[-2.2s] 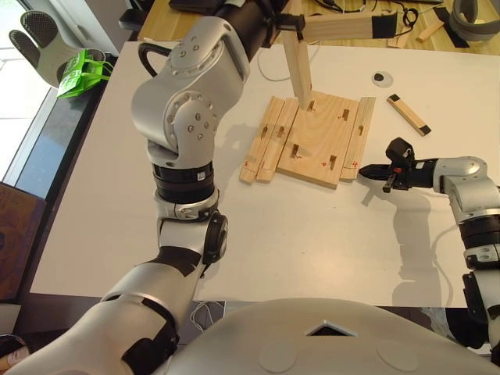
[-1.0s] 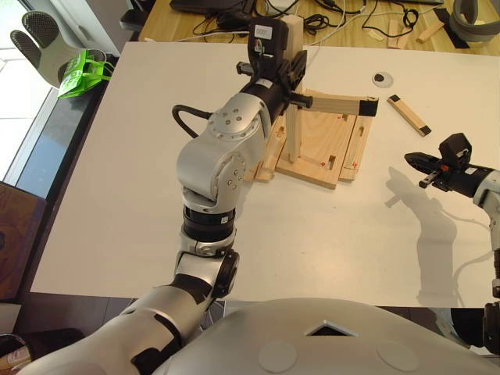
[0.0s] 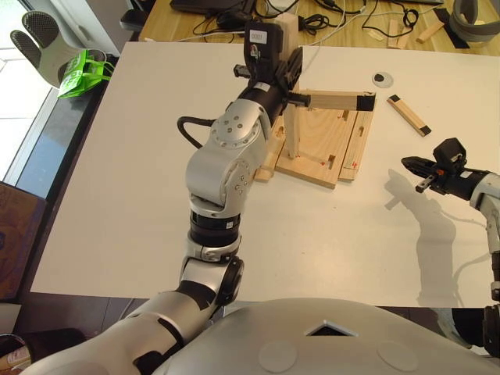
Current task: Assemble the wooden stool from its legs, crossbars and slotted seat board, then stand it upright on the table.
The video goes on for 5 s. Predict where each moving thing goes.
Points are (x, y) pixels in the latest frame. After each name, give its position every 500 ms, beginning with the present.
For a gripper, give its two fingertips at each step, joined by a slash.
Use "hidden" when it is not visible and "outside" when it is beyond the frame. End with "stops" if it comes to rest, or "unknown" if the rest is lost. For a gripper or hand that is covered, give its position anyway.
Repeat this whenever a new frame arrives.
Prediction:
slotted wooden seat board: (320, 138) (318, 135) (317, 132) (319, 130) (324, 128) stops
wooden stool leg with crossbar: (291, 89) (291, 88) (291, 86) (294, 87) (301, 90) (300, 92) (290, 99) (285, 102) stops
black-tipped wooden crossbar: (334, 101) (333, 100) (333, 100) (334, 104) (340, 112) (338, 115) (330, 121) stops
left gripper: (278, 46)/(302, 48) (279, 47)/(302, 49) (279, 48)/(302, 49) (283, 51)/(306, 53) (293, 56)/(316, 59) (293, 55)/(318, 61) (284, 48)/(325, 63) (219, 18)/(276, 28) (189, 71)/(229, 89) (252, 118)/(277, 144) (253, 133)/(278, 158)

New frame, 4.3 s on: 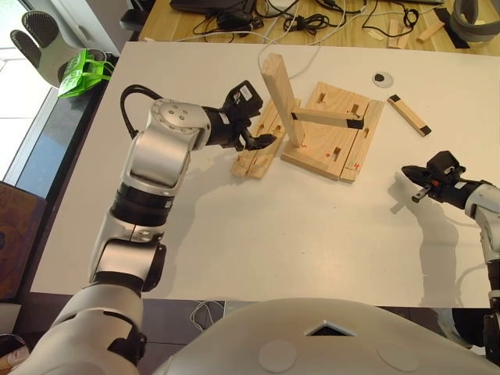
wooden stool leg: (275, 138) (275, 137) (274, 135) (275, 132) (275, 129) (276, 125) (277, 123) (270, 117) hidden hidden hidden
wooden stool leg marked 5: (258, 137) (257, 135) (257, 134) (256, 131) (255, 127) (253, 123) (252, 124) (248, 125) stops
left gripper: (252, 112)/(277, 138) (253, 127)/(278, 153) (254, 142)/(279, 167) (254, 145)/(277, 167) (253, 140)/(274, 157) (252, 135)/(270, 147) (259, 139)/(276, 151) (254, 141)/(273, 153) outside outside outside

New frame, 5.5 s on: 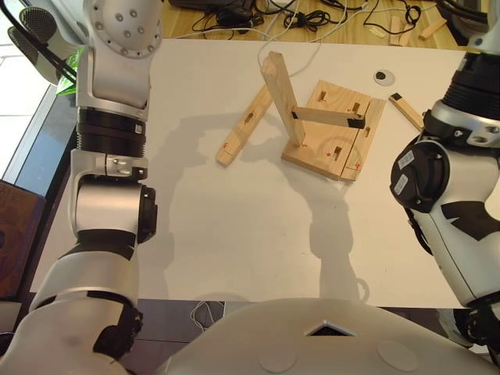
slotted wooden seat board: (327, 130) (327, 130) (327, 130) (327, 130) (327, 130) (327, 130) (330, 131) (335, 133) (337, 134) (341, 136) (349, 139)
wooden stool leg with crossbar: (285, 102) (285, 102) (285, 102) (286, 102) (288, 102) (292, 103) (296, 108) (310, 115) (321, 119) (333, 125) (344, 131)
black-tipped wooden crossbar: (328, 118) (328, 118) (328, 118) (328, 118) (330, 120) (335, 122) (340, 124) (355, 127) (365, 129) (377, 132) (387, 133)
wooden stool leg: hidden hidden hidden hidden (449, 98) (439, 115) (433, 120) (429, 115) (427, 112) (431, 113) (434, 115)
wooden stool leg marked 4: (362, 140) (362, 140) (362, 140) (362, 140) (362, 140) (363, 140) (365, 141) (371, 141) (375, 142) (379, 143) (386, 143)
left gripper: outside outside outside outside (265, 74)/(281, 112) (271, 88)/(291, 122) (282, 116)/(302, 146) (301, 129)/(321, 159) (309, 125)/(331, 154) (323, 130)/(345, 155) (331, 133)/(353, 155)
right gripper: outside outside outside outside (487, 55)/(498, 66) (470, 79)/(483, 89) (456, 90)/(469, 100) (448, 85)/(462, 94) (442, 82)/(458, 91) (447, 84)/(462, 93) (443, 87)/(460, 96)

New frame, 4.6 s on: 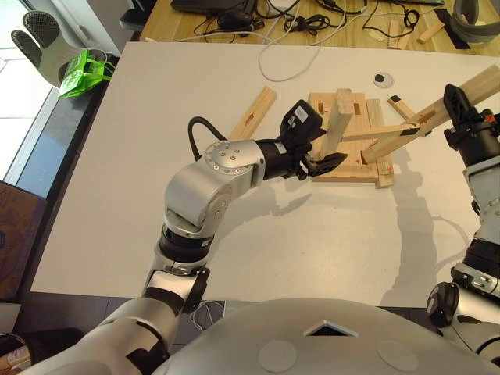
slotted wooden seat board: (342, 137) (350, 140) (359, 143) (356, 141) (346, 137) (347, 137) (349, 136) (351, 135) (352, 135) stops
wooden stool leg with crossbar: (336, 127) (346, 132) (357, 138) (356, 137) (345, 133) (346, 134) (350, 134) (355, 133) (361, 131) (370, 134) (381, 141)
black-tipped wooden crossbar: (380, 133) (389, 133) (399, 133) (399, 133) (388, 130) (388, 131) (391, 129) (394, 127) (400, 125) (406, 125) (412, 126)
wooden stool leg: (432, 114) (434, 116) (436, 117) (437, 117) (429, 114) (428, 114) (431, 111) (434, 108) (437, 107) stops
wooden stool leg marked 4: (380, 143) (387, 143) (395, 142) (395, 142) (394, 141) (394, 141) (394, 141) (395, 141) stops
left gripper: (326, 131)/(348, 155) (332, 134)/(354, 154) (339, 137)/(360, 153) (330, 135)/(350, 152) (327, 140)/(346, 157) (327, 141)/(346, 158) (325, 142)/(344, 159) (329, 138)/(348, 156) (341, 127)/(359, 148) (363, 122)/(381, 146) (392, 121)/(410, 149)
right gripper: (448, 84)/(463, 94) (442, 88)/(460, 96) (436, 92)/(456, 99) (436, 93)/(457, 100) (427, 72)/(494, 86) (406, 87)/(455, 76) (417, 81)/(468, 81) (431, 60)/(478, 65) (450, 17)/(483, 19) (444, 16)/(468, 17) (422, 43)/(440, 46)

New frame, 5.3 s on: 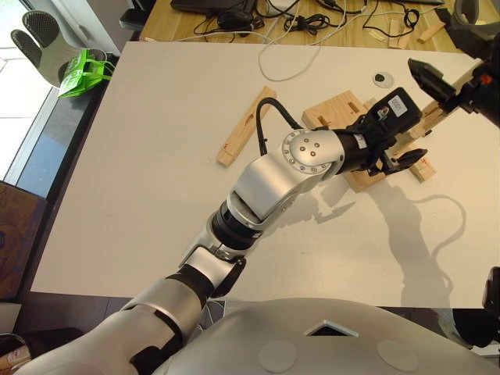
black-tipped wooden crossbar: (416, 127) (416, 127) (417, 127) (417, 127) (417, 126) (416, 124) (415, 122) (413, 121) (411, 120) (408, 121) (406, 121)
wooden stool leg: (441, 109) (442, 108) (442, 108) (442, 108) (442, 107) (440, 103) (437, 100) (434, 98) (431, 97) (428, 97) (425, 97)
right gripper: (409, 59)/(423, 63) (424, 86)/(436, 87) (439, 112)/(448, 110) (445, 125)/(452, 121) (437, 119)/(442, 117) (430, 116)/(435, 113) (430, 109)/(435, 106) (425, 110)/(430, 107) (420, 111)/(425, 107) (418, 111)/(422, 107) (416, 110)/(420, 107)

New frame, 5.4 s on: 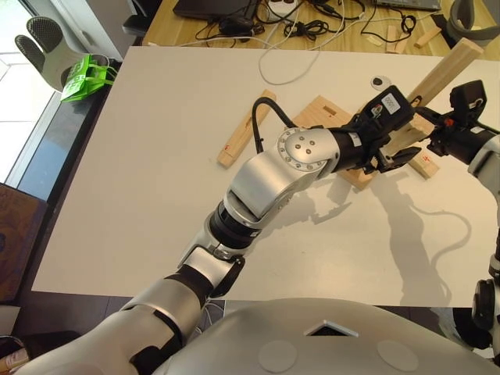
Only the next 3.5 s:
slotted wooden seat board: (343, 141) (337, 135) (331, 129) (328, 127) stops
wooden stool leg with crossbar: (393, 144) (377, 135) (362, 126) (354, 123) (352, 123) stops
black-tipped wooden crossbar: (405, 121) (395, 117) (385, 112) (381, 110) stops
wooden stool leg: (423, 97) (418, 93) (413, 89) (411, 88) stops
left gripper: (404, 119)/(422, 148) (395, 101)/(418, 129) (387, 84)/(413, 110) (384, 77)/(411, 103) (383, 77)/(410, 103) (381, 77)/(407, 104) outside outside
right gripper: (414, 110)/(418, 107) (430, 77)/(435, 73) (445, 44)/(452, 40) outside outside (439, 12)/(444, 7) (370, 3)/(375, 2) (252, 50)/(256, 46)

